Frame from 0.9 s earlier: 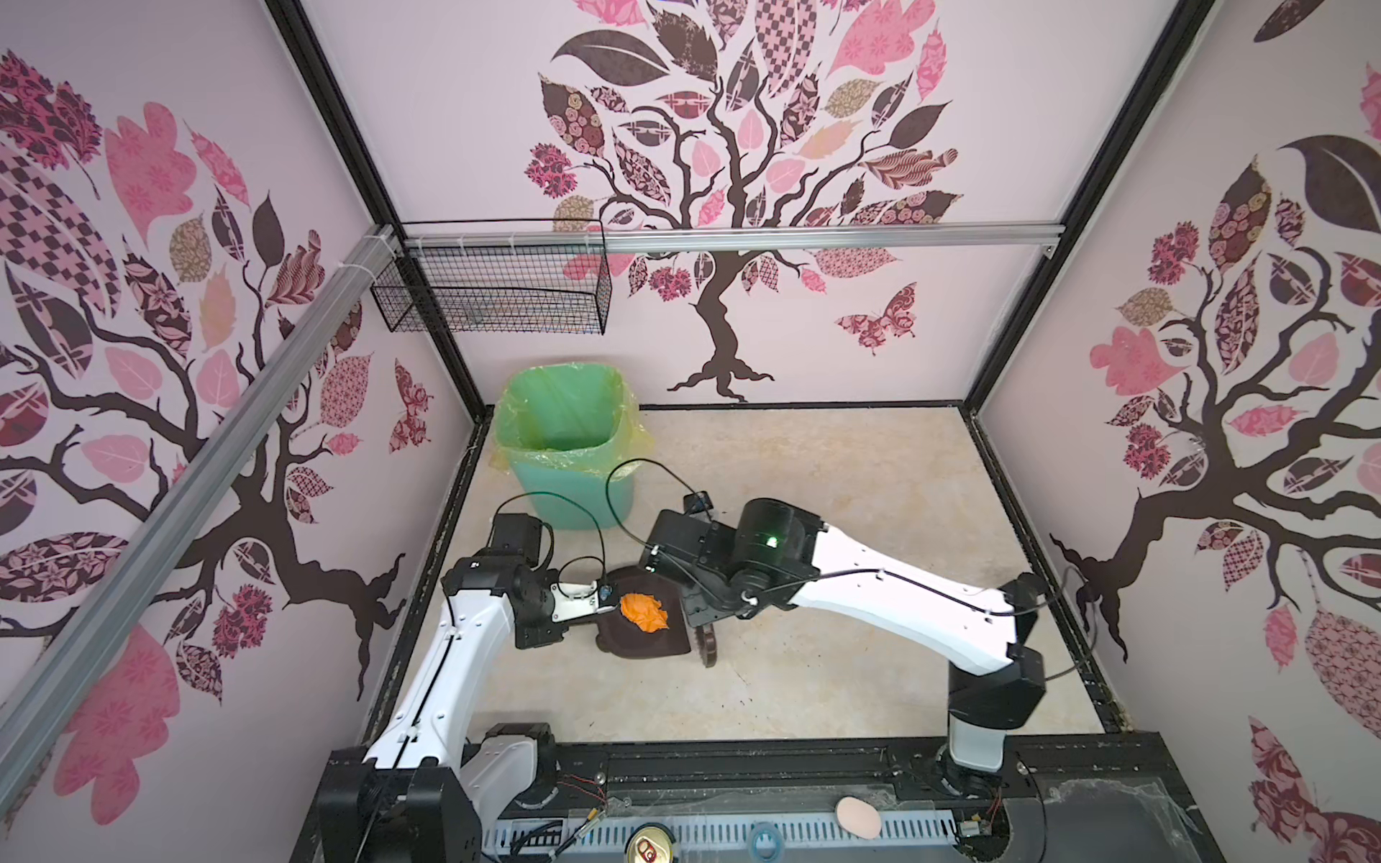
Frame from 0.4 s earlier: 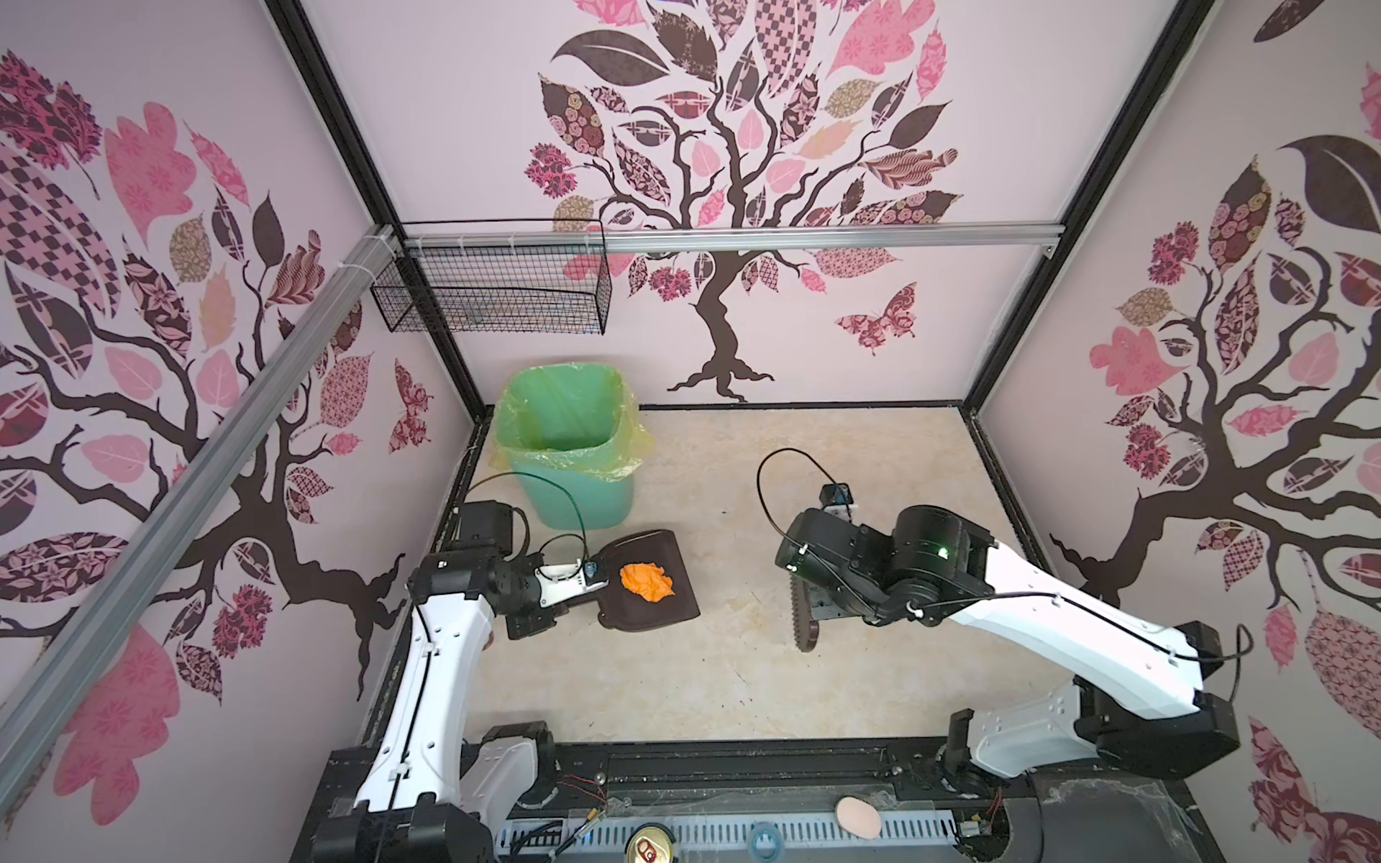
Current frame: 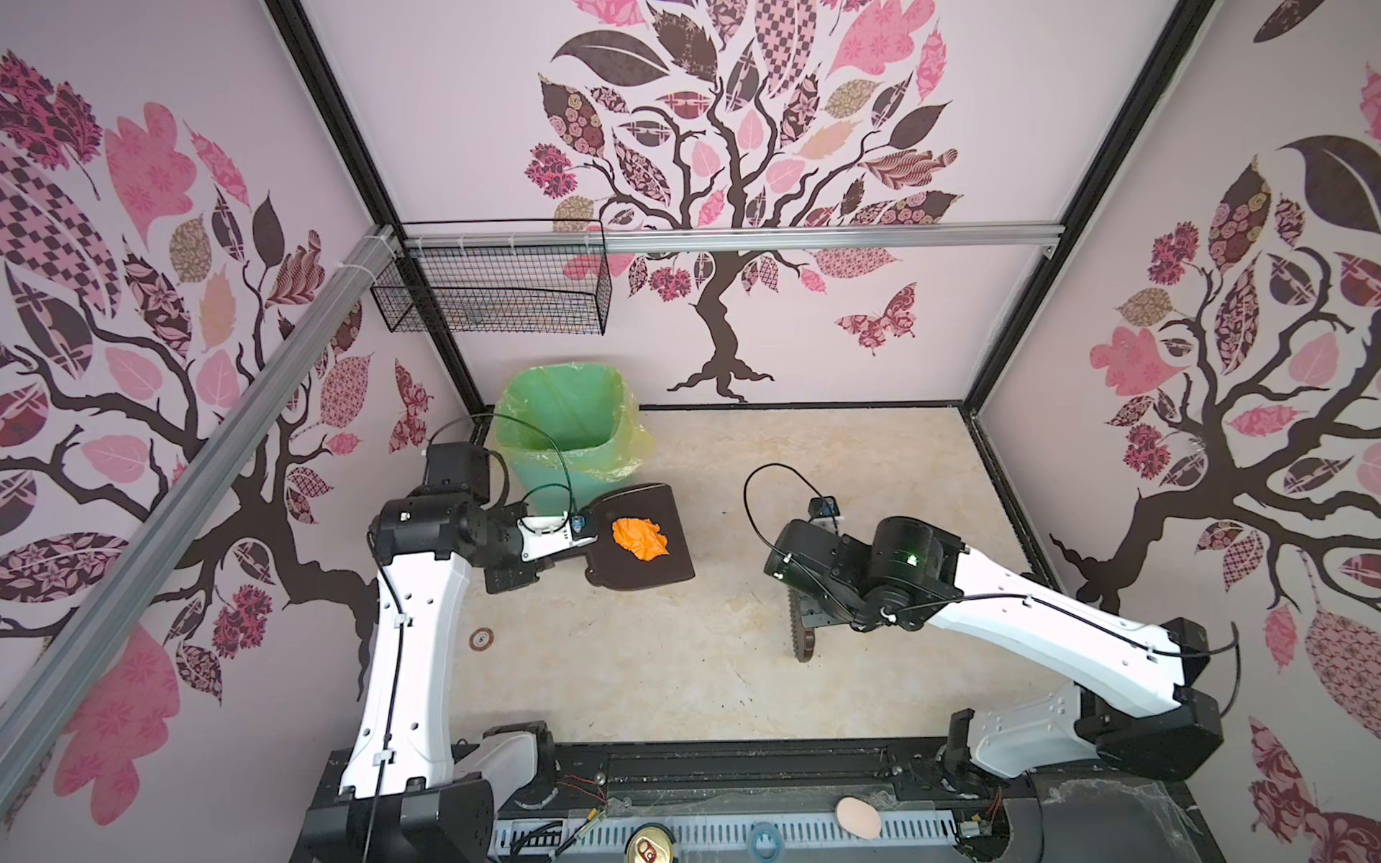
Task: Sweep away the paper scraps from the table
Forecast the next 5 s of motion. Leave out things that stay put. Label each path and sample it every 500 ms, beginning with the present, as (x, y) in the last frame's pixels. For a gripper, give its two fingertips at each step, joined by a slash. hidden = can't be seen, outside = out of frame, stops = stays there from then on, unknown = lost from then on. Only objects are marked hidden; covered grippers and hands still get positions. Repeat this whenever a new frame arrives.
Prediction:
dark brown dustpan: (628, 539) (613, 486) (587, 436) (557, 412) (538, 406) (530, 402) (545, 395) (590, 427) (646, 553) (667, 600) (669, 603)
dark brown hand brush: (803, 613) (794, 615) (787, 615) (783, 620) (777, 624) (772, 622) (776, 611) (796, 582) (823, 548) (825, 561) (827, 567)
orange crumpled paper scraps: (639, 537) (626, 486) (600, 434) (572, 412) (552, 410) (544, 414) hidden hidden hidden hidden hidden
robot's left gripper: (545, 546)/(547, 562) (526, 492)/(528, 508) (502, 439)/(505, 454) (476, 420)/(480, 434) (454, 418)/(459, 432) (450, 390)/(451, 406) (449, 362)/(449, 379) (474, 407)/(480, 427) (568, 575)/(572, 591) (604, 614)/(606, 627) (605, 614)/(607, 627)
robot's right gripper: (812, 595)/(827, 593) (803, 597)/(818, 595) (797, 598)/(811, 595) (792, 603)/(806, 600) (785, 605)/(799, 602) (779, 605)/(793, 602) (778, 605)/(792, 602) (803, 574)/(818, 574) (856, 545)/(866, 551) (856, 580)/(861, 590) (865, 596)/(868, 606)

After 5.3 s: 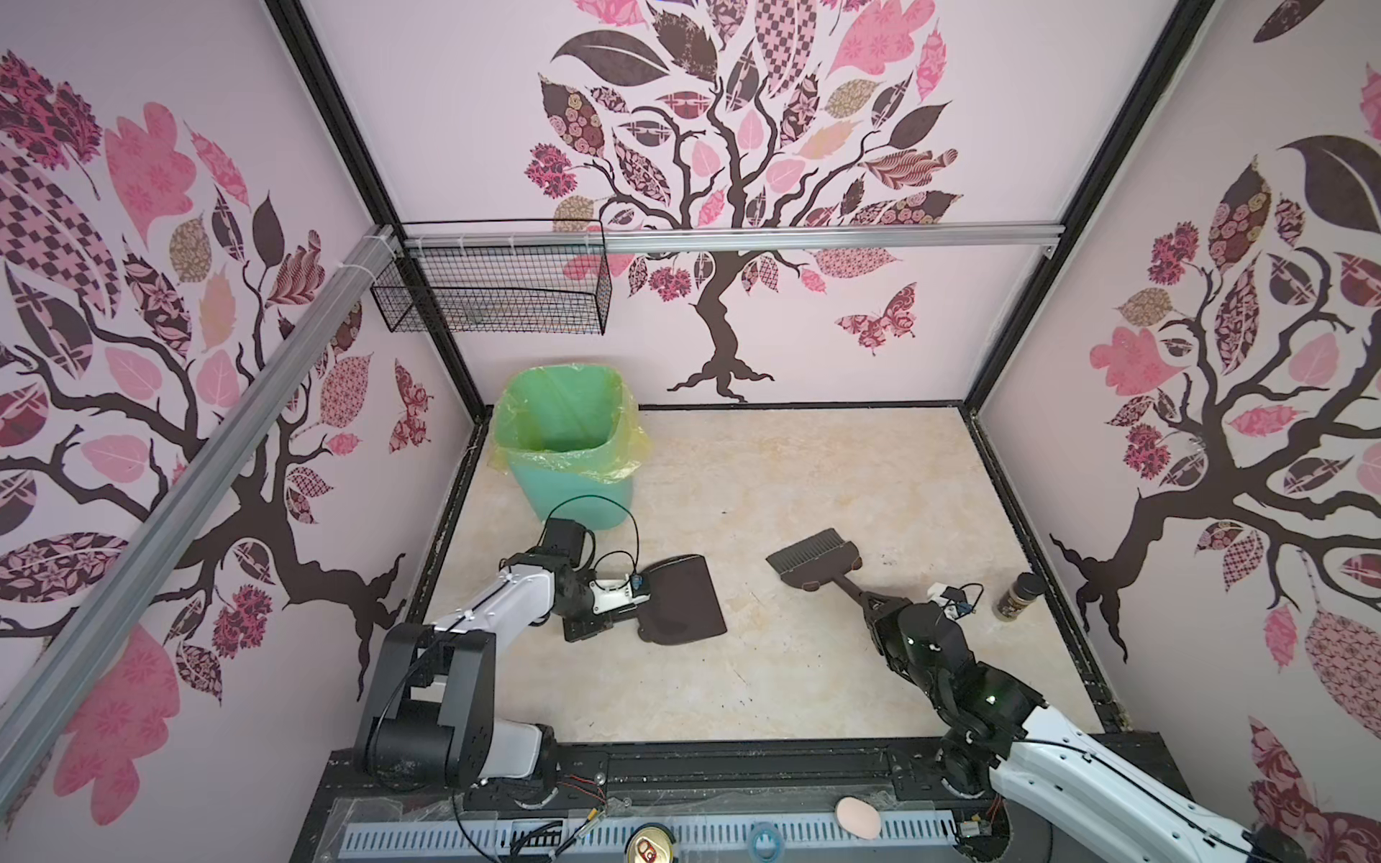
robot's left gripper: (606, 612)/(608, 625) (603, 592)/(611, 634) (567, 547)/(584, 590) (522, 505)/(552, 524) (519, 525)/(555, 526) (546, 518)/(579, 516) stops
robot's right gripper: (863, 597)/(868, 608) (856, 615)/(874, 643) (855, 609)/(897, 649) (880, 555)/(940, 584) (872, 549)/(931, 566) (889, 537)/(945, 546) (888, 520)/(943, 528) (888, 510)/(941, 518) (896, 542)/(951, 550) (895, 505)/(948, 516) (899, 536)/(954, 546)

